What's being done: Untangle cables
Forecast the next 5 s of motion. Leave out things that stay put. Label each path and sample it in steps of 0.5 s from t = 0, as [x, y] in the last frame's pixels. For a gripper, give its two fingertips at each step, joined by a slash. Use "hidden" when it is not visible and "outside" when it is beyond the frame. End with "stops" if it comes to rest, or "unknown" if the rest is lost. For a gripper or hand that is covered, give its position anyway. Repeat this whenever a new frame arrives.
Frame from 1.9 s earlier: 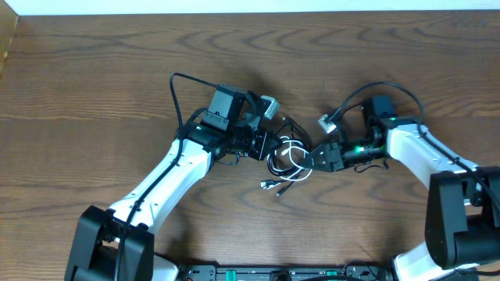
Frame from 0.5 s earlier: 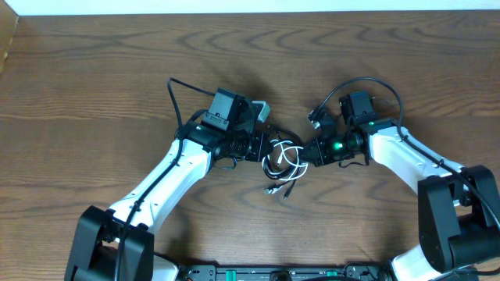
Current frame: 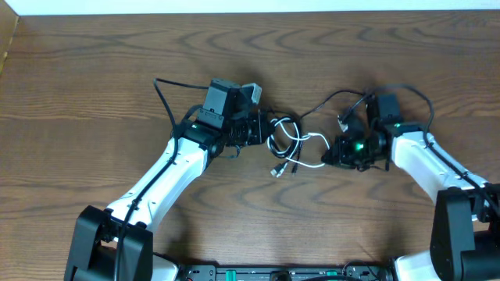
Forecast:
black cable: [294, 131] [305, 121] [305, 114] [308, 125] [310, 135] [312, 140] [309, 146] [305, 152] [304, 156] [303, 161] [302, 168]
white cable: [294, 144] [298, 140] [301, 127] [303, 136] [306, 145] [305, 149] [303, 155] [301, 160] [298, 165] [296, 170] [297, 175]
robot's left gripper: [273, 128]/[275, 128] [289, 116]/[290, 116] [288, 107]/[289, 107] [293, 116]/[294, 116] [297, 127]/[298, 127] [301, 132]/[301, 132] [299, 132]/[300, 132] [286, 132]/[293, 133] [274, 148]/[287, 150] [287, 145]/[301, 149] [293, 148]/[301, 146]
robot's right gripper: [324, 160]/[324, 160] [306, 180]/[307, 180] [329, 159]/[338, 161] [335, 143]/[342, 138] [335, 137]/[342, 129] [322, 143]/[328, 136] [322, 141]/[322, 141] [322, 156]/[322, 156] [321, 160]/[321, 160] [315, 165]/[315, 165] [312, 164]/[312, 164]

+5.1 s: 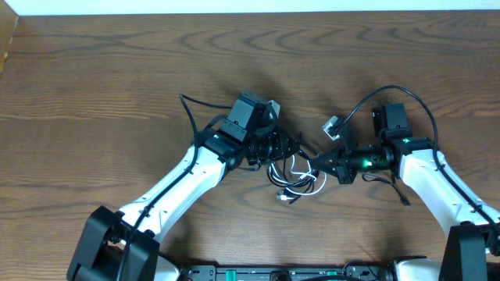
black cable: [302, 169] [305, 168] [305, 168] [305, 165] [311, 161] [318, 157] [324, 154] [329, 156] [329, 160] [328, 163] [324, 164]
white cable: [297, 176] [298, 173] [298, 173] [299, 172] [302, 166] [307, 161] [311, 155] [312, 152] [313, 156] [312, 163] [308, 166]
robot's left gripper: [292, 151]/[300, 148] [264, 151]/[278, 146] [270, 157]/[284, 153] [285, 157]/[299, 155] [300, 163]/[311, 165] [303, 159]/[315, 163] [306, 167]/[309, 168] [304, 165]/[305, 165] [299, 163]/[300, 163] [289, 165]/[290, 165] [291, 155]/[304, 159]
robot's right gripper: [312, 164]/[312, 164] [312, 164]/[312, 164] [312, 164]/[312, 164] [312, 160]/[312, 160] [313, 154]/[313, 154] [312, 154]/[312, 154] [313, 154]/[313, 154] [317, 156]/[317, 156] [336, 162]/[336, 162] [339, 173]/[339, 173] [339, 172]/[339, 172]

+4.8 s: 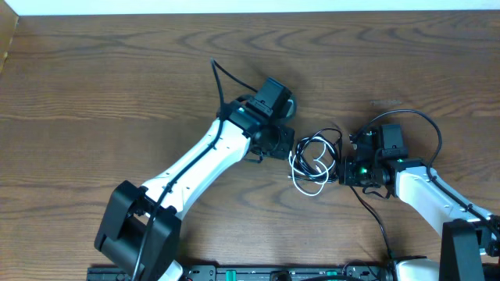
black cable: [327, 164] [320, 165] stops
robot's left gripper: [282, 149]/[291, 151] [313, 153]/[328, 159] [311, 159]/[325, 163] [316, 173]/[325, 177] [311, 180]/[318, 184] stops
robot's right gripper: [339, 172]/[339, 172] [331, 172]/[331, 172] [328, 171]/[333, 172] [333, 176]/[339, 178] [329, 176]/[334, 177] [326, 174]/[332, 174] [329, 177]/[335, 177] [325, 178]/[333, 179] [322, 176]/[331, 177] [327, 178]/[336, 178] [336, 177]/[345, 178]

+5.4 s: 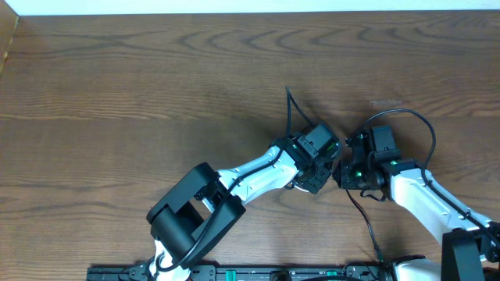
black cable: [322, 165] [318, 164] [314, 159] [319, 151] [325, 143] [326, 144] [319, 155] [309, 163] [309, 163] [309, 163] [298, 157]
white cable: [306, 169] [306, 169] hidden [306, 150] [314, 139] [317, 143] [309, 159] [299, 164] [300, 165] [301, 165] [292, 155]
robot's left gripper: [313, 176]/[319, 181] [314, 177]/[315, 178] [312, 167]/[314, 168] [307, 144]/[309, 145] [324, 137]/[325, 138] [326, 127]/[327, 127] [303, 146]/[310, 147] [272, 150]/[289, 152] [270, 155]/[286, 156] [280, 162]/[281, 162] [286, 139]/[287, 139]
robot's right gripper: [336, 176]/[347, 177] [333, 174]/[345, 176] [325, 166]/[336, 167] [318, 153]/[325, 152] [315, 147]/[323, 146] [328, 150]/[334, 151] [333, 162]/[344, 163] [332, 146]/[341, 146] [315, 156]/[324, 154] [317, 156]/[325, 155] [324, 144]/[334, 141]

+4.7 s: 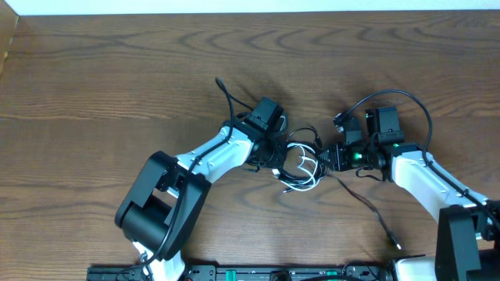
black cable: [309, 165] [291, 151] [275, 156] [275, 156] [275, 156] [291, 145] [303, 140] [309, 142] [314, 144] [319, 142] [321, 141]
white cable: [299, 169] [287, 145] [266, 153] [266, 153] [266, 153] [283, 143] [295, 137] [301, 138] [308, 139] [313, 136] [315, 134]
robot's left gripper: [280, 161]/[281, 161] [286, 132]/[288, 132] [285, 131]/[287, 131] [246, 149]/[264, 152] [242, 144]/[254, 145] [260, 140]/[262, 140] [278, 126]/[280, 126] [287, 125]/[289, 126] [291, 126]/[302, 130] [281, 134]/[296, 136] [286, 140]/[298, 141]
robot's right gripper: [318, 155]/[325, 154] [322, 142]/[337, 137] [327, 135]/[341, 133] [328, 139]/[342, 140] [329, 151]/[343, 152] [329, 153]/[342, 154] [323, 131]/[331, 133] [318, 137]/[323, 139] [321, 135]/[321, 135] [327, 131]/[327, 131] [327, 130]/[327, 130]

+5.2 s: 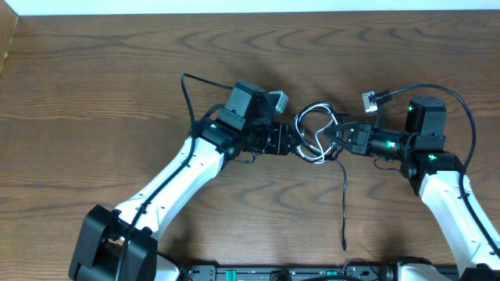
black cable: [321, 141] [322, 140] [320, 144] [319, 150] [320, 150] [320, 150] [321, 151] [321, 151] [321, 152] [322, 155] [320, 157]
white cable: [315, 134] [316, 133] [310, 136] [308, 139] [314, 141] [314, 141] [315, 142] [315, 142] [314, 144] [312, 149] [310, 152]
robot's left gripper: [288, 140]/[301, 141] [296, 141]/[304, 142] [278, 135]/[279, 135] [248, 112]/[257, 112] [275, 129]/[286, 130] [282, 139]/[300, 143] [297, 138]/[313, 143] [302, 138]/[304, 139] [303, 138]/[304, 139] [299, 144]/[300, 144] [298, 145]/[299, 145]
robot's right gripper: [327, 130]/[327, 130] [327, 131]/[327, 131] [326, 134]/[326, 134] [326, 139]/[326, 139] [326, 139]/[326, 139] [325, 140]/[325, 140] [324, 141]/[324, 141] [324, 141]/[324, 141] [322, 140]/[325, 141] [338, 136]/[347, 140] [335, 151]/[341, 152]

